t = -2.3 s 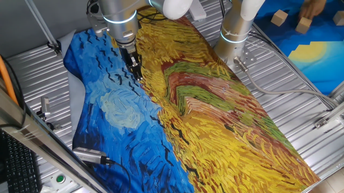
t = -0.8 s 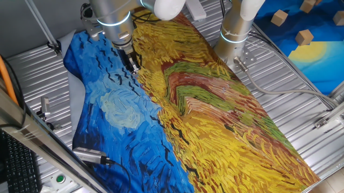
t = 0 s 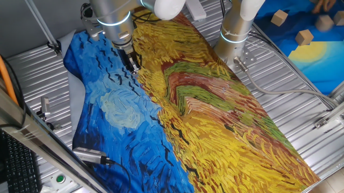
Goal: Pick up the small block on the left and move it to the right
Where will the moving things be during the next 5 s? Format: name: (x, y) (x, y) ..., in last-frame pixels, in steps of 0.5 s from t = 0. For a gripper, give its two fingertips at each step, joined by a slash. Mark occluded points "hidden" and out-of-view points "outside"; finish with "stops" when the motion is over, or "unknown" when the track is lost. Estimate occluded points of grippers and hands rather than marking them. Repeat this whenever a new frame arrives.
gripper: (133, 73)/(133, 73) (133, 74)/(133, 74) (133, 74)/(133, 74) (133, 74)/(133, 74) (133, 74)/(133, 74) (134, 66)/(134, 66) (135, 59)/(135, 59) (130, 57)/(130, 57) stops

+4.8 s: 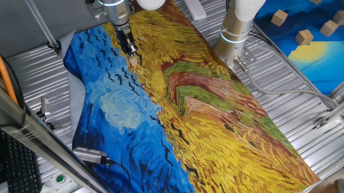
gripper: (131, 57)/(131, 57) (131, 58)/(131, 58) (131, 58)/(131, 58) (131, 58)/(131, 58) (131, 58)/(131, 58) (131, 57)/(131, 57) (132, 56)/(132, 56) (135, 51)/(135, 51) (135, 48)/(135, 48) (132, 52)/(132, 52) (129, 55)/(129, 55)

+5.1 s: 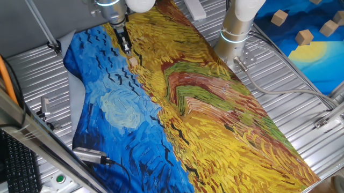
gripper: (129, 54)/(129, 54) (129, 55)/(129, 55) (129, 55)/(129, 55) (131, 57)/(131, 57) (133, 58)/(133, 58) (133, 58)/(133, 58) (133, 59)/(133, 59) (133, 59)/(133, 58) (133, 61)/(131, 56) (134, 64)/(130, 53) (135, 66)/(130, 54)

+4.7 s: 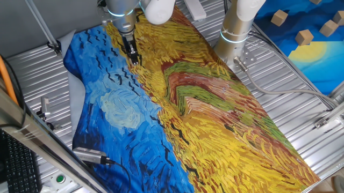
small pale wooden block: (133, 62) (133, 62) (133, 62) (134, 62) (134, 62) (134, 62) (134, 62) (134, 56) (133, 49) stops
gripper: (134, 64)/(130, 53) (135, 65)/(130, 54) (135, 65)/(132, 57) (134, 64)/(132, 59) (134, 64)/(132, 59) (134, 64)/(132, 59) (134, 64)/(132, 59) (133, 59)/(132, 56) (133, 47)/(132, 43) stops

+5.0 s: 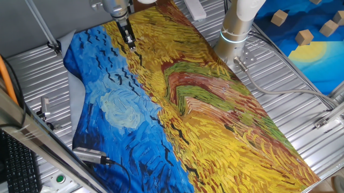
small pale wooden block: (132, 48) (132, 51) (131, 54) (130, 58) (129, 63) stops
gripper: (133, 49)/(131, 45) (132, 52)/(130, 48) (131, 55)/(130, 51) (131, 58)/(130, 54) (129, 64)/(128, 60) stops

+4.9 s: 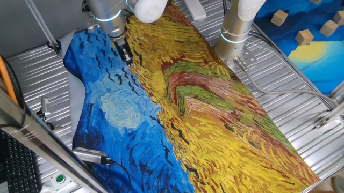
small pale wooden block: (130, 65) (130, 64) (130, 65) (130, 67) (129, 73) (128, 78) (124, 84) (120, 90) (118, 93) (115, 98) (113, 102)
gripper: (130, 65)/(128, 61) (130, 65)/(128, 61) (130, 65)/(128, 61) (130, 67)/(128, 63) (131, 76)/(130, 72) (129, 80)/(127, 75) (125, 86)/(123, 81) (121, 91)/(120, 86) (119, 94)/(118, 89) (117, 99)/(116, 94) (114, 104)/(113, 99)

